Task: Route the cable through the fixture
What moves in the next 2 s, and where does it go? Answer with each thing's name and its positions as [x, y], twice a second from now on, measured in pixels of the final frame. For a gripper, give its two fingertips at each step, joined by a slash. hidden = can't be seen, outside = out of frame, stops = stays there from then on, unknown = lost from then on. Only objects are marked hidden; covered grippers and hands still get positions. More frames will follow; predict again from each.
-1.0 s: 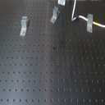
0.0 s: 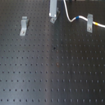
white cable with colored bands: [76, 18] [76, 16] [76, 12] [75, 19] [74, 19]
robot gripper: outside outside outside [48, 5]/[49, 3] [48, 7]/[49, 5]

